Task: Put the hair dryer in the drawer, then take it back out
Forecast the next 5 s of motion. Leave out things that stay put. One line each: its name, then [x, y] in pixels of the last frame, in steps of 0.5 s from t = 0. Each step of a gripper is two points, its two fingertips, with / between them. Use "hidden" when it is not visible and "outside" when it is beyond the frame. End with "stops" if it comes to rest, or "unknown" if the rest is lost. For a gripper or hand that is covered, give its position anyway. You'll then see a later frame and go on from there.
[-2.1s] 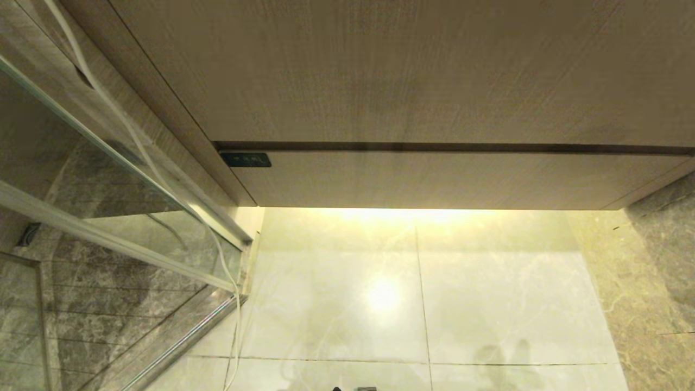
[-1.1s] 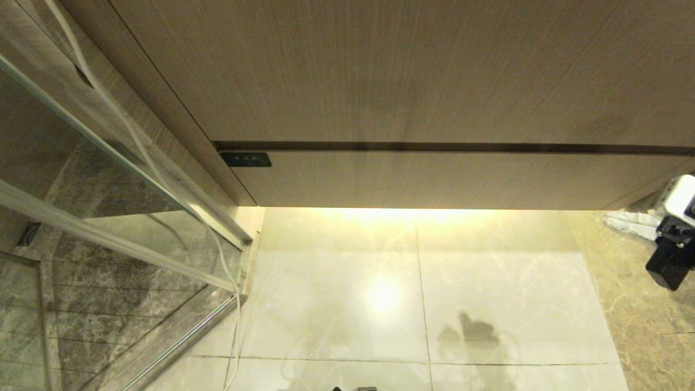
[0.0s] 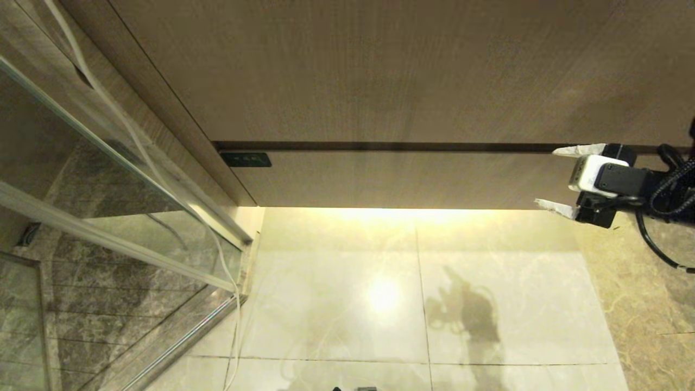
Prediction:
wide wooden drawer: [450, 174] [450, 174] [450, 174] [450, 174] [450, 174] [450, 174] [450, 175] [450, 177] [450, 179] [450, 190] [450, 205]
robot's right gripper: [531, 194]/[548, 147] [514, 203]/[525, 152] [494, 200]/[504, 150] [481, 191]/[491, 143] [479, 193]/[488, 145] [475, 190]/[485, 143] [472, 190]/[482, 144] [472, 208]/[480, 164] [478, 214]/[484, 168] [487, 220]/[492, 173] [502, 226]/[504, 176]

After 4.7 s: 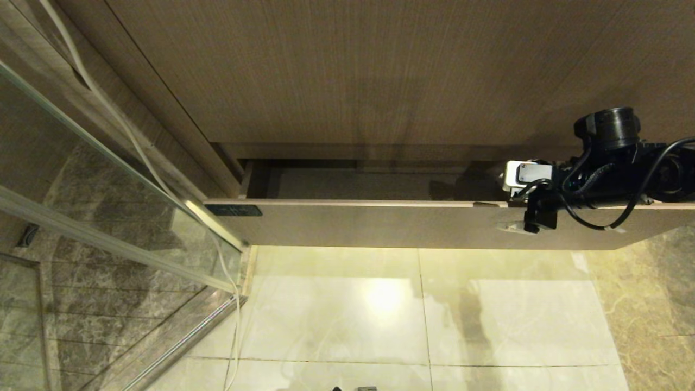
wide wooden drawer: [450, 198] [450, 211] [450, 220] [450, 229] [450, 239] [450, 248] stops
white hair dryer: hidden hidden hidden [568, 199] [574, 212] [579, 222] stops
robot's right gripper: [492, 221]/[497, 173] [515, 224]/[518, 171] [591, 212]/[607, 150] [612, 212]/[635, 152] [622, 210]/[650, 153] [615, 203]/[649, 154] [618, 207]/[654, 160] [633, 197]/[651, 173] [634, 191]/[635, 190] [626, 227]/[628, 226] [600, 245]/[624, 229]

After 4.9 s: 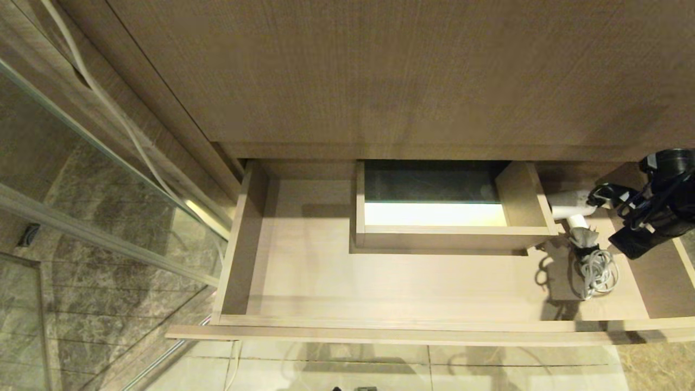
white hair dryer: [581, 226] [581, 226] [581, 226] [581, 226] [583, 226] [589, 227] [596, 229] [605, 222] [619, 209] [652, 198] [685, 159]
robot's right gripper: [607, 243]/[627, 229] [583, 247]/[613, 228] [568, 249]/[605, 233] [559, 249]/[597, 234] [554, 255]/[591, 241] [562, 252]/[580, 245] [575, 240]/[591, 231] [592, 223]/[607, 212] [637, 216]/[652, 198] outside outside

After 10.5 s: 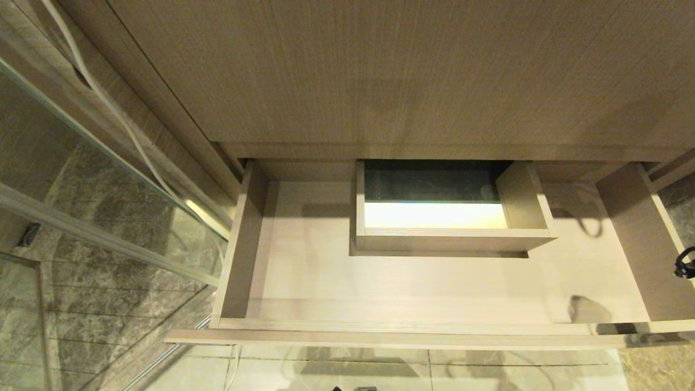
wide wooden drawer: [450, 254] [450, 254] [448, 241] [449, 205] [450, 178] stops
robot's right gripper: outside outside outside [667, 223]/[669, 222] [662, 182]/[664, 181] [676, 183]/[678, 182] outside outside outside outside outside

